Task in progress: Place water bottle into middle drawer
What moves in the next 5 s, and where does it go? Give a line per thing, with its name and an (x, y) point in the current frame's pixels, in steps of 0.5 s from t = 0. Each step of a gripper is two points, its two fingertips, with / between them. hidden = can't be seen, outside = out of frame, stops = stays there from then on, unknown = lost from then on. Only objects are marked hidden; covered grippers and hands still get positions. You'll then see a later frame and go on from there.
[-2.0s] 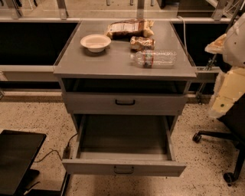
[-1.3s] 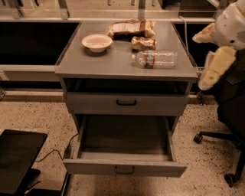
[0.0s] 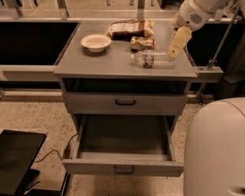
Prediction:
clear plastic water bottle: (154, 59) (154, 59) (154, 59) (154, 59) (154, 59) (154, 59) (154, 59) (153, 60) (152, 60) (155, 59) (162, 53)
robot gripper with yellow fingers: (169, 59)/(170, 24) (170, 58)/(172, 22) (164, 58)/(166, 21) (158, 58)/(160, 21) (155, 64)/(156, 30) (151, 72)/(152, 42) (150, 72)/(151, 47) (148, 69)/(150, 50) (147, 67)/(149, 52) (150, 65)/(153, 49) (156, 60)/(160, 42)

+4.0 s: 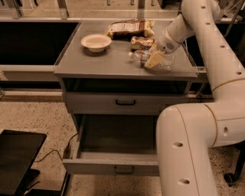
clear plastic water bottle: (152, 60) (155, 59) (162, 53) (171, 46) (181, 39) (178, 52) (173, 74) (166, 91) (160, 96) (152, 110) (143, 125)
robot gripper with yellow fingers: (147, 67)/(149, 52) (150, 65)/(153, 49) (156, 60)/(160, 42) (164, 55)/(168, 33) (172, 49)/(177, 24) (170, 62)/(173, 36) (165, 83)/(167, 60) (159, 99)/(161, 78) (154, 103)/(156, 84) (146, 117)/(148, 99) (138, 131)/(140, 114)

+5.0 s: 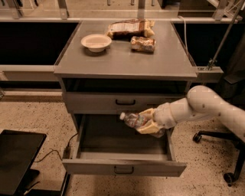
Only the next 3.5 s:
clear plastic water bottle: (143, 125) (137, 134) (134, 137) (135, 143) (136, 146) (136, 147) stops
robot gripper with yellow fingers: (138, 131)/(140, 114) (132, 139)/(134, 124) (130, 142)/(132, 128) (131, 147)/(134, 134) (131, 150)/(135, 138) (131, 152)/(135, 140) (131, 153)/(135, 140) (131, 156)/(135, 140)

